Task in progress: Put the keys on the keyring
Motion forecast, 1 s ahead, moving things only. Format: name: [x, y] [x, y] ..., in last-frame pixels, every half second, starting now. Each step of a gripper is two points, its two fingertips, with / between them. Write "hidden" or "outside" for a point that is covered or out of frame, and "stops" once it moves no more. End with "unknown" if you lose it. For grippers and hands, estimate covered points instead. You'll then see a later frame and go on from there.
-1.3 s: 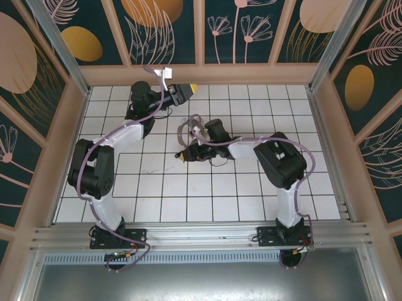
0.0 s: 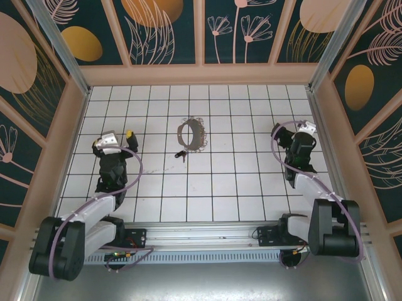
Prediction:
robot's left gripper: [103, 137]/[127, 131] [105, 146]/[128, 141] [105, 137]/[128, 133]
robot's right gripper: [281, 125]/[301, 134] [274, 139]/[294, 144] [270, 136]/[290, 139]

